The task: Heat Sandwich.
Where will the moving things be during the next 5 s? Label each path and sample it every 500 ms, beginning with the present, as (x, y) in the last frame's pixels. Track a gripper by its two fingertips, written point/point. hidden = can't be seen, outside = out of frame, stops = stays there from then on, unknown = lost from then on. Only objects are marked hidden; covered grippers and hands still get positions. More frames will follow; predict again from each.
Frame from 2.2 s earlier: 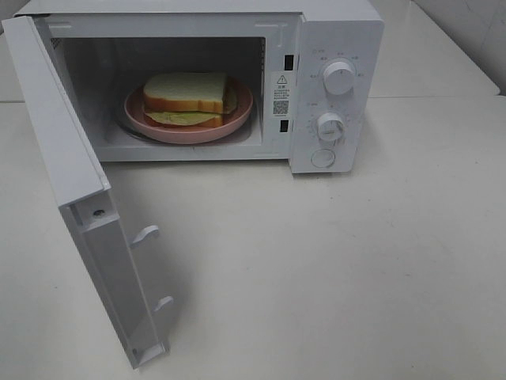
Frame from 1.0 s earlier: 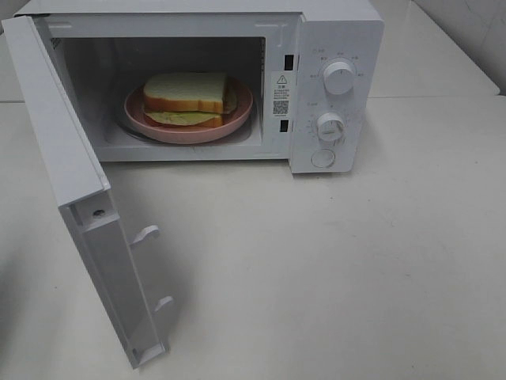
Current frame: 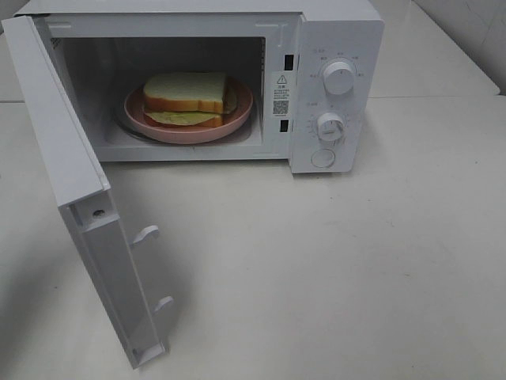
white microwave door: (83, 184) (111, 168) (135, 152) (152, 133) (162, 114) (166, 102) (167, 97) stops
left gripper: outside outside (86, 116)/(92, 123) (139, 100)/(145, 105) (179, 75)/(186, 80) (218, 65)/(226, 69) (241, 66)/(249, 69) (246, 68)/(253, 71) (242, 77)/(250, 80) (269, 148)/(275, 153) (228, 208)/(234, 210)

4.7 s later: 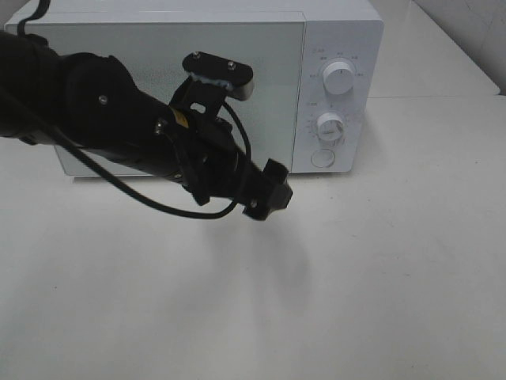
left gripper: (283, 188)/(289, 196) (191, 222)/(197, 219) (55, 160)/(60, 154) outside outside outside outside outside outside outside outside

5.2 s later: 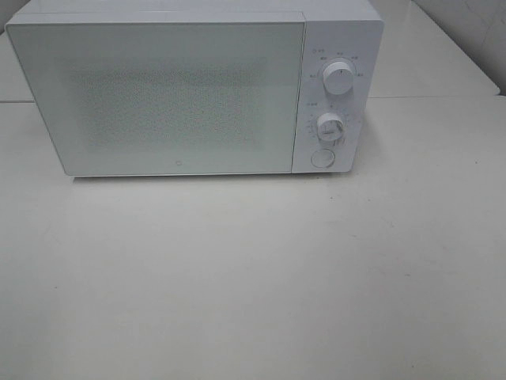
right gripper: outside outside outside outside (486, 79)/(490, 65) (460, 89)/(466, 74) (434, 122)/(453, 111) (388, 155)/(437, 152) (346, 169)/(408, 168) (332, 165)/(393, 166) (333, 165)/(394, 165)

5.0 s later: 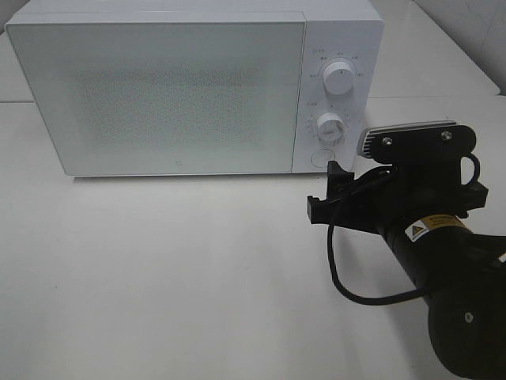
right gripper: (333, 165)/(394, 165) (335, 135)/(387, 136) (317, 128)/(367, 130) (304, 119)/(353, 120) (306, 120)/(349, 121) (318, 123)/(342, 124) (318, 123)/(342, 125) (320, 119)/(341, 130) (326, 115)/(335, 136) (331, 114)/(328, 139) (334, 115)/(327, 139)

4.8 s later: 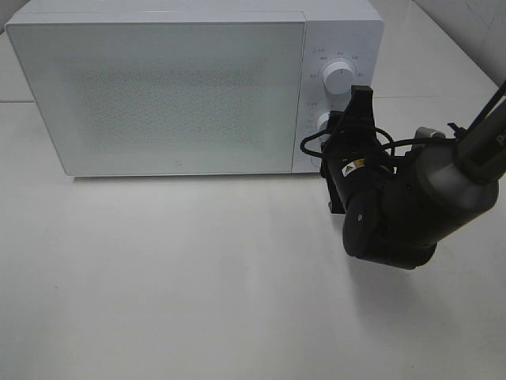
right gripper: (334, 115)/(327, 139) (334, 115)/(327, 139) (334, 115)/(327, 139) (342, 104)/(331, 149) (338, 110)/(333, 161) (311, 140)/(337, 180) (318, 208)/(324, 199) (351, 269)/(345, 255) (407, 278)/(398, 261) outside outside

